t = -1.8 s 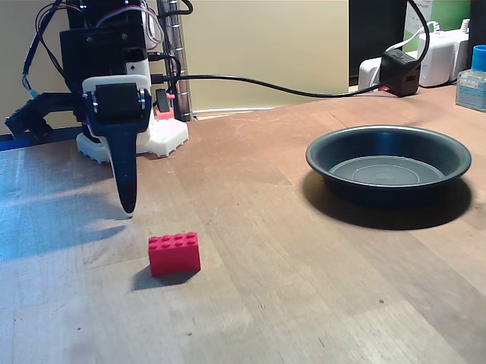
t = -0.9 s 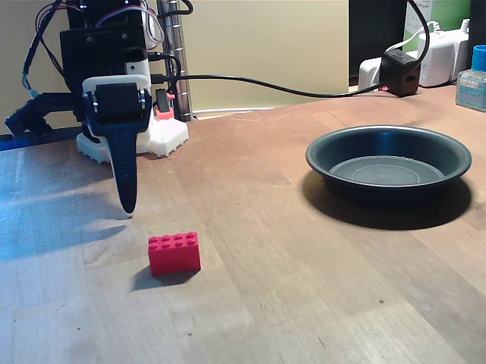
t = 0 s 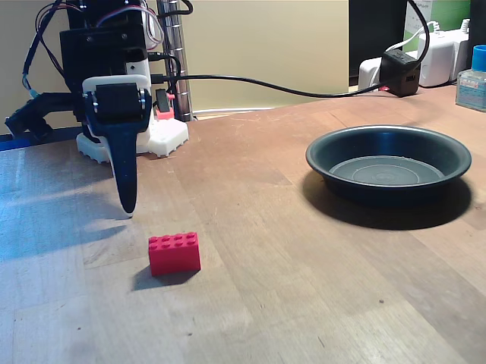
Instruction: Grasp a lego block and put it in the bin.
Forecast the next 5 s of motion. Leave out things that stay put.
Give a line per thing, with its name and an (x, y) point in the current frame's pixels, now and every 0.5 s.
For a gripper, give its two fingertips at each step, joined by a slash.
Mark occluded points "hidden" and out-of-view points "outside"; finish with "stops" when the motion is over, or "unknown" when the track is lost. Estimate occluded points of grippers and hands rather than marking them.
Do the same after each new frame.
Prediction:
red lego block: (174, 254) (174, 254) (174, 254) (174, 254) (174, 254) (174, 254) (173, 250) (171, 246) (170, 241) (219, 204) (281, 162)
black and white gripper: (129, 212)/(130, 215) (133, 189)/(132, 189) (145, 176)/(140, 172) (156, 181)/(150, 172) (173, 219)/(157, 194) (182, 254)/(161, 219) (179, 257)/(161, 225) (174, 254)/(159, 226) (170, 251)/(157, 228) (218, 212)/(208, 193) (279, 168)/(272, 152)

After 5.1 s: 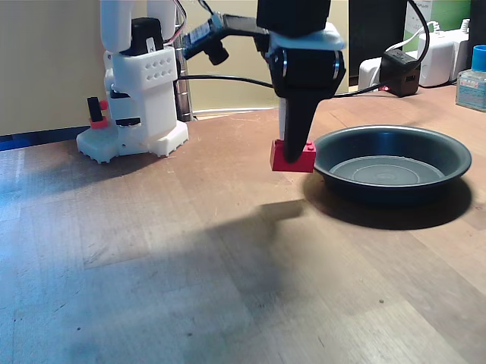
red lego block: (293, 156) (316, 143) (362, 112) (406, 136) (382, 160) (374, 162) stops
dark round metal pan: (388, 165) (412, 161) stops
black and white gripper: (291, 162)/(285, 146) (314, 147)/(309, 133) (358, 115)/(353, 104) (400, 140)/(396, 127) (388, 150)/(380, 139) (394, 142)/(384, 127) (364, 98)/(353, 90) (197, 127)/(189, 121) (132, 176)/(128, 171) (119, 216)/(119, 217) (116, 221)/(117, 225)

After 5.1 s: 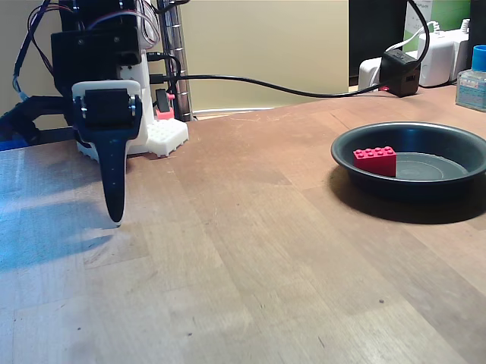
black and white gripper: (116, 221)/(117, 225) (148, 205)/(149, 209) (150, 200)/(151, 204) stops

